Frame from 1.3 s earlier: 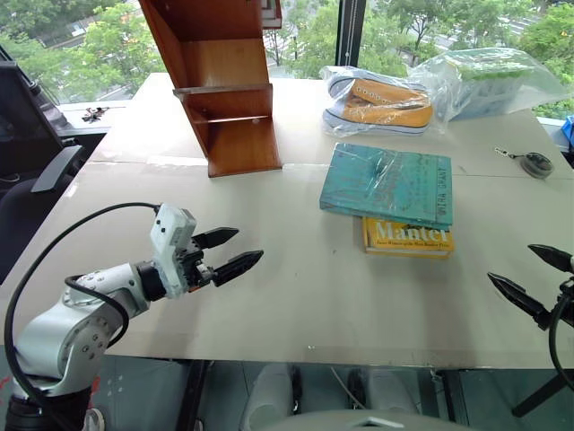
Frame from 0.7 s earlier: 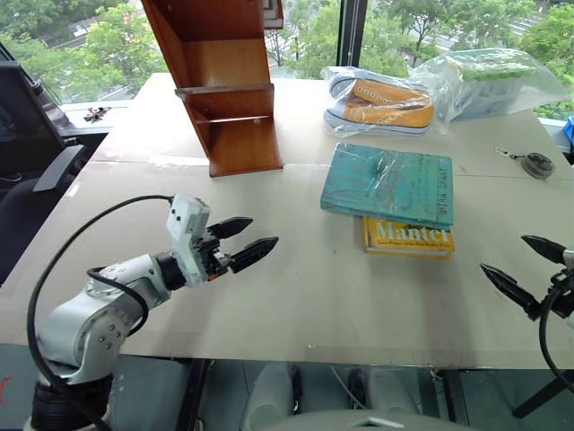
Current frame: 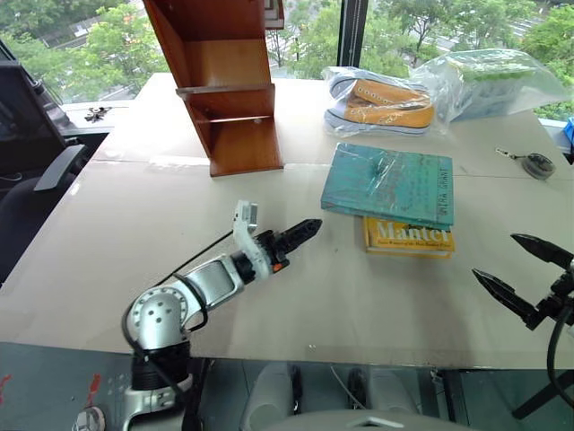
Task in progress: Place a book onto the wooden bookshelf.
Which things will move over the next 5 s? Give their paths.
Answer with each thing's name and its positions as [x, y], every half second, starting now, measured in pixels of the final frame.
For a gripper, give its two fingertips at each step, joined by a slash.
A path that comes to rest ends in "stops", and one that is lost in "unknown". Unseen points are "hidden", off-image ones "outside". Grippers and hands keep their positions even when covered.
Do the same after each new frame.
teal plastic-wrapped book: [389, 183] [389, 183] [389, 183] [385, 177] [368, 152] [345, 72] [294, 23] [248, 34] [227, 48] [210, 57] [220, 59]
left gripper: [322, 221]/[309, 223] [351, 203]/[340, 228] [363, 195]/[353, 219] [354, 183]/[349, 198] [333, 154]/[331, 162] [321, 65]/[315, 67] [289, 11]/[284, 15] [255, 24]/[253, 34] [240, 37]/[239, 49] [231, 48]/[227, 67] [258, 96]/[245, 97]
right gripper: [472, 269]/[510, 235] [473, 275]/[514, 236] [468, 273]/[510, 235] [461, 269]/[503, 232] [452, 256]/[493, 221] [464, 227]/[505, 195] [472, 194]/[514, 157] [465, 182]/[504, 138] [467, 179]/[503, 130] [476, 168]/[515, 116] [489, 165]/[527, 112]

